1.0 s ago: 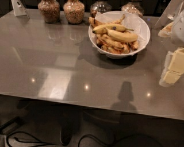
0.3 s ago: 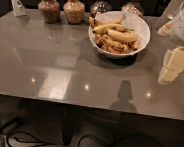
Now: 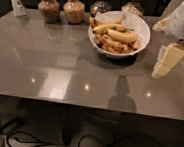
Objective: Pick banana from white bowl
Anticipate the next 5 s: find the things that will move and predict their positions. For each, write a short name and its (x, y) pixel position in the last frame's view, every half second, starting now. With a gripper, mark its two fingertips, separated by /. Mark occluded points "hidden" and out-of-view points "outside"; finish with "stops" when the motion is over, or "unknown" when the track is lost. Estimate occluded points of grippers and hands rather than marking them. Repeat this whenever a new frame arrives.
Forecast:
robot gripper: (154, 28)/(155, 76) (143, 20)/(144, 66) (137, 16)/(139, 60) (134, 14)/(138, 57) (130, 11)/(136, 53) (130, 20)/(132, 45) (129, 24)/(130, 44) (127, 28)/(128, 46) (125, 33)/(126, 45) (126, 31)/(127, 43) (127, 30)/(127, 42)

